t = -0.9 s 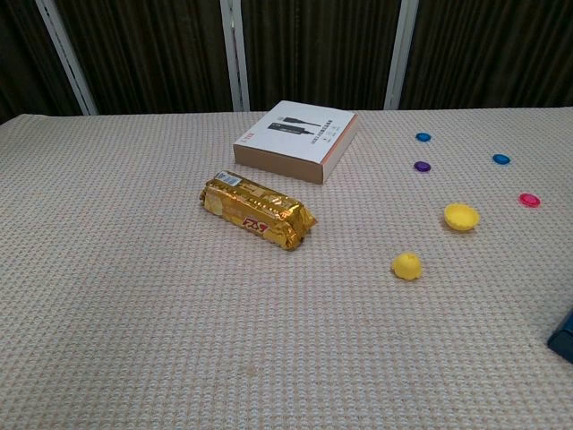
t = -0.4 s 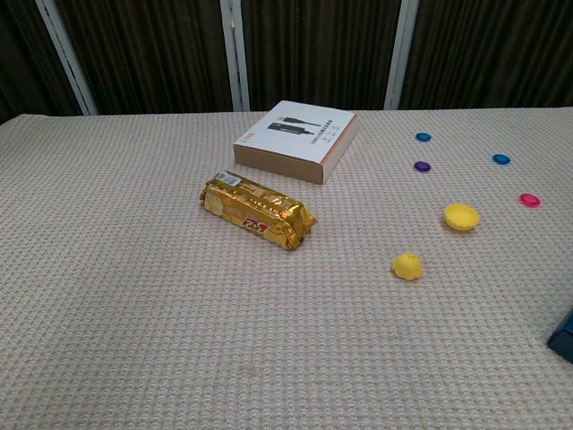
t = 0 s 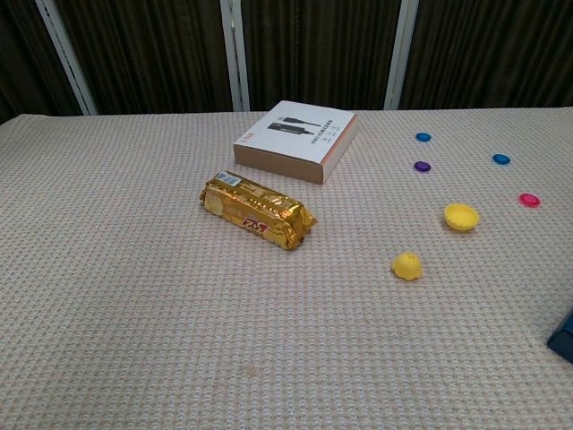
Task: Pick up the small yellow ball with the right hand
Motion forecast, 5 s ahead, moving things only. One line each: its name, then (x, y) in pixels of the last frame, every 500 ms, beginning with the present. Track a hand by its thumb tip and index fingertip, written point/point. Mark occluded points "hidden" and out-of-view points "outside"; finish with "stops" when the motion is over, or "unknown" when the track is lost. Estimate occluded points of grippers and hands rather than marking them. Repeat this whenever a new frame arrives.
robot hand: outside outside (546, 246)/(520, 168) (495, 258)/(481, 198) (447, 269)/(437, 216) (426, 279)/(420, 233) (415, 281)/(411, 242) (406, 279)/(404, 247) (404, 277)/(404, 250) (402, 274)/(402, 252) (406, 268)/(404, 246)

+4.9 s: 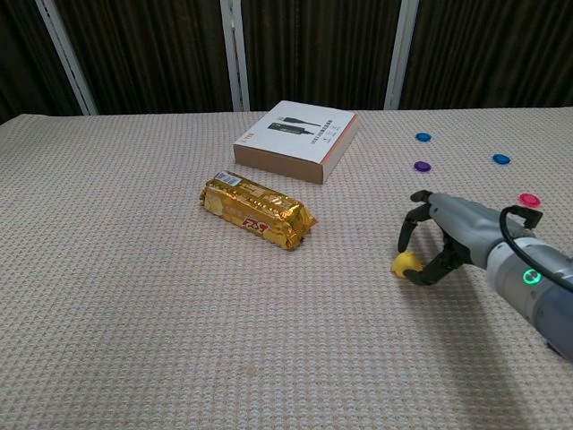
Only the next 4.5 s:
small yellow ball: (407, 264) (417, 243) (438, 221) (449, 208) (448, 209) (453, 213) (458, 216) (462, 215) stops
robot hand: (404, 272)/(401, 251) (415, 250)/(414, 228) (435, 228)/(434, 207) (445, 214)/(443, 194) (445, 214)/(442, 196) (451, 218)/(448, 200) (455, 219)/(452, 201) (459, 218)/(455, 197) (508, 207)/(491, 142) outside

